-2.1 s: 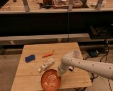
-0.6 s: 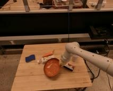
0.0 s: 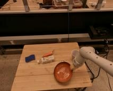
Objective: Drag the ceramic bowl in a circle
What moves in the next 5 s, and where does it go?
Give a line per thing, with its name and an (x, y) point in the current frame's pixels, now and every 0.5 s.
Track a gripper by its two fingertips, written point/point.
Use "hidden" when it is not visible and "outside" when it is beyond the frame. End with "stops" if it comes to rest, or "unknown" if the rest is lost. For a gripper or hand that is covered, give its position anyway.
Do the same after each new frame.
terracotta ceramic bowl: (63, 72) (60, 80) (50, 87) (45, 78) (49, 72) (54, 70) (58, 73) (54, 81) (48, 83) (48, 74) (51, 68)
robot's right gripper: (72, 70)/(71, 70) (69, 75)/(68, 76) (57, 80)/(57, 80) (52, 73)/(51, 73) (56, 67)/(55, 68) (64, 66)/(64, 66) (68, 69)/(67, 69) (62, 76)/(61, 76) (55, 77)/(55, 77) (55, 68)/(54, 68) (59, 65)/(58, 65)

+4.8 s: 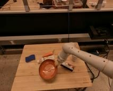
terracotta ceramic bowl: (48, 69) (56, 66) (58, 71) (60, 76) (53, 81) (48, 80) (48, 72) (52, 69) (60, 67) (58, 73) (53, 80)
robot's right gripper: (56, 66)/(56, 66) (64, 63)/(64, 63) (70, 64)/(69, 64) (69, 69)/(68, 70) (59, 74)/(59, 75) (54, 74)/(53, 75) (55, 68)/(54, 68) (58, 66)/(57, 66) (68, 64)/(68, 64) (71, 66)/(71, 67) (63, 74)/(63, 75)

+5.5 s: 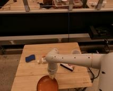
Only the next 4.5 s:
terracotta ceramic bowl: (47, 88) (45, 78) (51, 72) (56, 72) (58, 77) (53, 83) (47, 81) (49, 76) (54, 68) (58, 67)
robot's right gripper: (53, 78)/(52, 79) (52, 71)/(52, 72) (59, 67)/(58, 67) (63, 66)/(63, 67) (65, 69)/(65, 69) (58, 75)/(58, 76) (53, 74)/(52, 74) (56, 69)/(55, 70) (62, 66)/(61, 66) (66, 65)/(65, 65)

